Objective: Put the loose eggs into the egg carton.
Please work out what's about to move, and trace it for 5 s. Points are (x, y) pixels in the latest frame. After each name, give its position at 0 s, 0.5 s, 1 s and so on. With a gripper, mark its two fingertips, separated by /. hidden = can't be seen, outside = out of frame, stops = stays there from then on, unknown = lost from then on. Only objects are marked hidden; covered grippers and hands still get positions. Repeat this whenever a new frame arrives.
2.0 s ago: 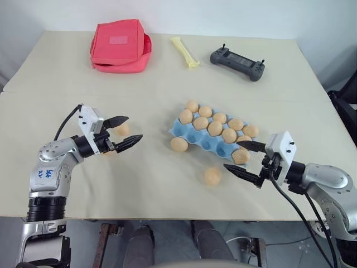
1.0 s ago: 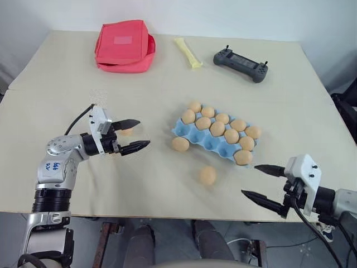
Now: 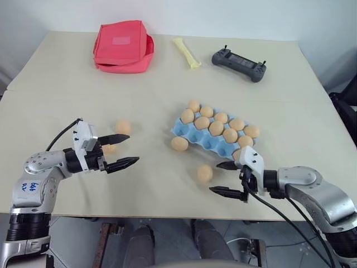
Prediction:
brown egg: (205, 174) (207, 174) (205, 171) (221, 143) (226, 147) stops
left gripper: (130, 136)/(139, 158) (128, 138)/(138, 160) (128, 136)/(138, 157) (129, 130)/(139, 150) (132, 126)/(142, 146) (114, 132)/(130, 149) (92, 139)/(115, 151) (89, 142)/(114, 153) (133, 139)/(153, 152) (172, 135)/(188, 150) (176, 137)/(191, 149)
right gripper: (216, 165)/(209, 188) (201, 161)/(195, 184) (197, 165)/(194, 179) (214, 136)/(207, 150) (222, 135)/(212, 153) (223, 133)/(215, 156) (223, 133)/(219, 159) (223, 132)/(221, 159) (226, 133)/(221, 160) stops

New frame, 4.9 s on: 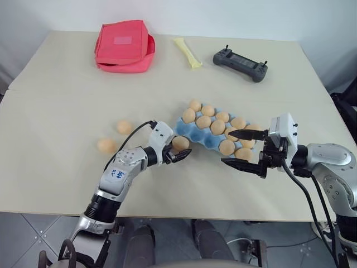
brown egg: (180, 144) (181, 145) (198, 126) (210, 136) (212, 140) stops
brown egg: (108, 146) (108, 146) (108, 146) (108, 146) (108, 146) (108, 146) (108, 146) (106, 148) (108, 140) (158, 120) (192, 124)
left gripper: (176, 137)/(192, 150) (176, 138)/(190, 149) (193, 120)/(208, 132) (206, 124)/(219, 142) (188, 128)/(203, 147) (115, 136)/(134, 150) (89, 136)/(110, 147) (97, 139)/(114, 148) (112, 133)/(124, 142) (165, 114)/(173, 125) (199, 115)/(206, 130)
right gripper: (228, 133)/(220, 159) (228, 132)/(220, 158) (231, 135)/(223, 160) (242, 130)/(231, 156) (241, 127)/(229, 153) (235, 126)/(226, 151) (232, 125)/(225, 151) (232, 129)/(225, 154) (233, 132)/(225, 157) (235, 129)/(226, 153) (242, 131)/(230, 155)

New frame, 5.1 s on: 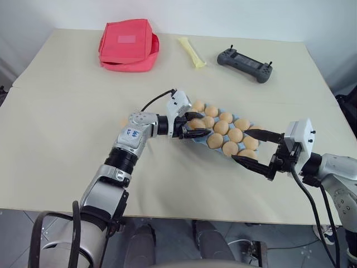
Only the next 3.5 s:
brown egg: (197, 125) (197, 133) stops
brown egg: (124, 128) (124, 128) (124, 128) (124, 128) (127, 121) (143, 109) (180, 116) (186, 128)
left gripper: (204, 116)/(211, 131) (187, 95)/(199, 116) (100, 123)/(122, 131) (112, 115)/(132, 124) (129, 111)/(144, 121) (150, 102)/(159, 110) (186, 105)/(195, 115) (186, 102)/(199, 117)
right gripper: (243, 131)/(231, 156) (241, 125)/(228, 150) (234, 129)/(224, 154) (230, 129)/(221, 154) (231, 130)/(222, 154) (235, 129)/(225, 153) (238, 131)/(226, 154) (240, 130)/(229, 154)

